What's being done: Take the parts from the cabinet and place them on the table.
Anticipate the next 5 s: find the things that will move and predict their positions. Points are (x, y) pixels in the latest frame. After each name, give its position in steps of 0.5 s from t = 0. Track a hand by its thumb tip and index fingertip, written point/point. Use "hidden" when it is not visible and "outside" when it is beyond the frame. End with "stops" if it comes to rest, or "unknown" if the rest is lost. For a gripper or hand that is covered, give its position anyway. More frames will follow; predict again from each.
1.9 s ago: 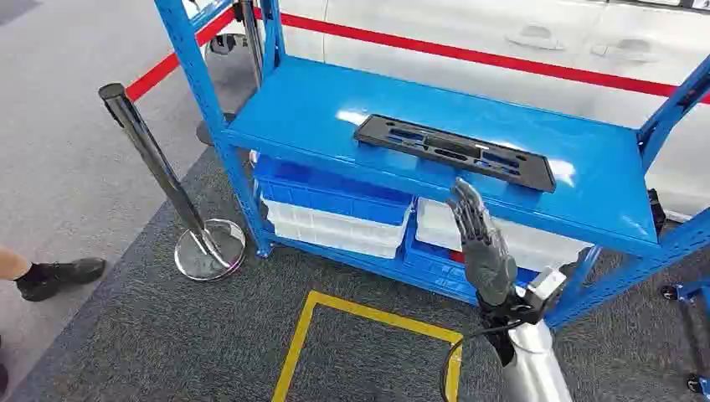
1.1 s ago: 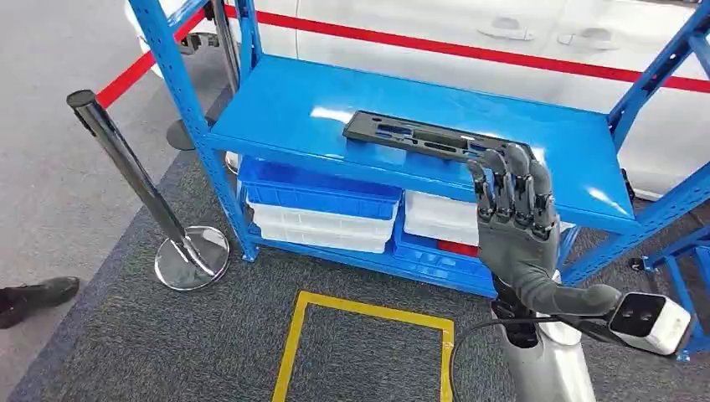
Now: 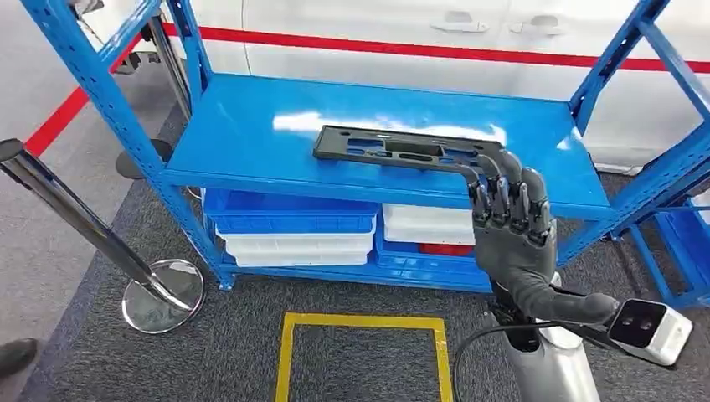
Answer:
black plastic license plate holder: (410, 150) (412, 180) (435, 200) (422, 207) (434, 208) (431, 208) (428, 208) (420, 208) (425, 207) (439, 203) (440, 188)
right five-fingered robot hand: (615, 305)/(530, 170) (600, 302)/(517, 169) (518, 289)/(438, 163) (373, 289)/(395, 197) (331, 276)/(308, 223) (326, 250)/(307, 202) (322, 224)/(306, 181) (344, 220)/(331, 181) (382, 219)/(373, 186) (401, 216)/(395, 191) (405, 201)/(400, 181)

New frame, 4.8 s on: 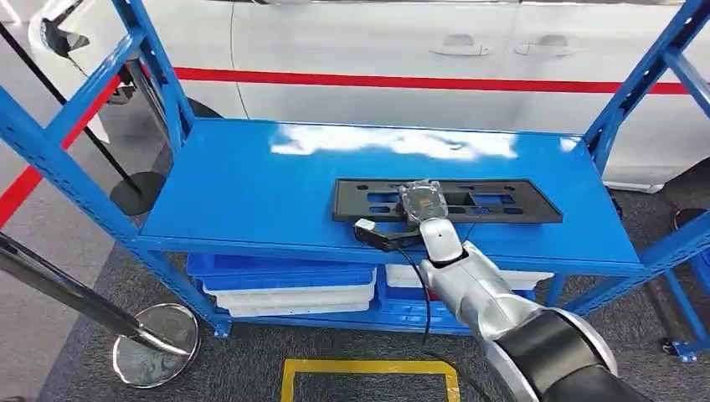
black plastic license plate holder: (446, 201) (430, 168) (415, 135) (410, 168) (412, 246) (419, 279) (427, 302) (432, 332) (430, 311) (419, 270) (416, 273)
right five-fingered robot hand: (407, 213)/(402, 192) (403, 184)/(397, 164) (399, 154)/(392, 137) (439, 174)/(430, 152) (508, 228)/(497, 196) (500, 265)/(496, 235) (474, 298)/(477, 273) (490, 325)/(490, 304) (498, 304)/(498, 283) (484, 263)/(485, 238) (479, 264)/(480, 240)

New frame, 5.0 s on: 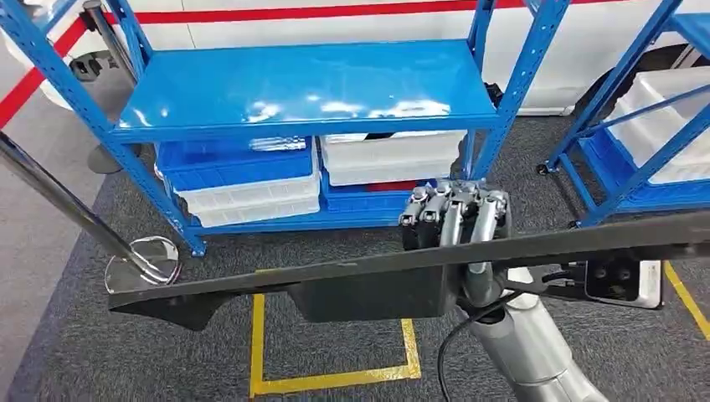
black plastic license plate holder: (416, 273) (413, 281) (409, 286) (405, 284) (407, 290) (421, 310) (426, 326) (430, 333) (438, 321) (446, 311) (452, 311)
right five-fingered robot hand: (479, 264)/(480, 240) (467, 277)/(467, 253) (457, 285)/(456, 262) (459, 278)/(457, 256) (452, 285)/(449, 263) (432, 310)/(425, 292) (433, 324)/(426, 308) (455, 330)/(450, 314) (498, 321)/(501, 300) (508, 313)/(517, 291) (511, 311)/(523, 289)

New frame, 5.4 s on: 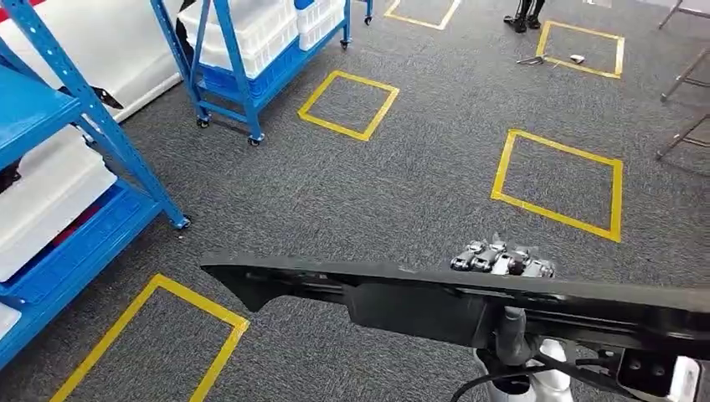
black plastic license plate holder: (457, 310) (457, 318) (450, 299) (446, 299) (446, 307) (454, 302) (461, 296) (445, 309) (425, 275) (414, 259) (403, 243)
right five-fingered robot hand: (514, 310)/(528, 288) (524, 319)/(536, 295) (524, 298)/(535, 274) (520, 295)/(531, 270) (516, 304)/(528, 279) (511, 302)/(527, 277) (501, 299)/(523, 276) (469, 312)/(489, 290) (417, 279)/(426, 251) (401, 263)/(413, 240) (385, 248)/(400, 229)

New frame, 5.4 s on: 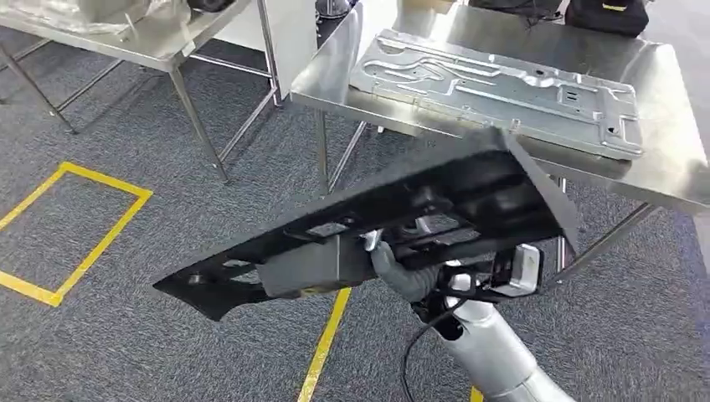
black plastic license plate holder: (394, 231) (422, 251) (443, 255) (451, 254) (454, 255) (457, 257) (458, 262) (459, 268) (458, 256) (446, 177) (434, 98)
right five-fingered robot hand: (373, 235)/(389, 220) (406, 258)/(420, 237) (431, 264)/(443, 239) (439, 262)/(451, 236) (440, 263)/(452, 238) (441, 265)/(453, 239) (441, 270)/(454, 242) (442, 275)/(454, 244) (443, 264)/(452, 232) (442, 189)/(438, 158) (442, 114)/(424, 85)

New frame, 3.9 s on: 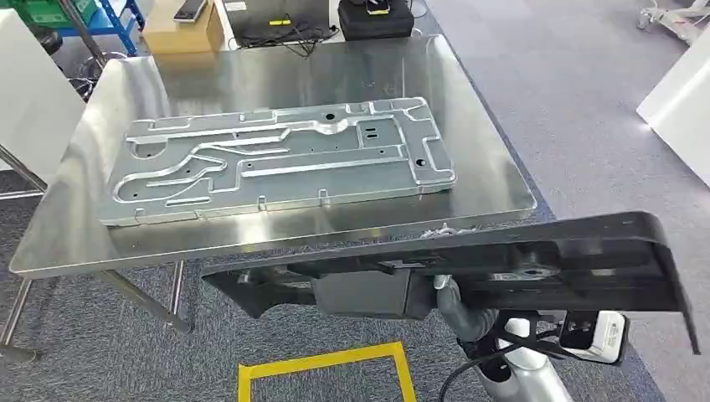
black plastic license plate holder: (460, 272) (448, 193) (437, 113) (421, 65) (392, 142) (389, 171) (394, 187) (386, 188) (403, 191) (404, 183) (400, 164)
right five-fingered robot hand: (443, 279)/(455, 247) (442, 204)/(441, 173) (442, 129)/(427, 100) (430, 81)/(407, 55) (371, 141)/(360, 122) (361, 168)/(351, 149) (364, 187)/(352, 165) (342, 134)/(326, 74) (490, 215)/(528, 145) (616, 336)/(680, 281) outside

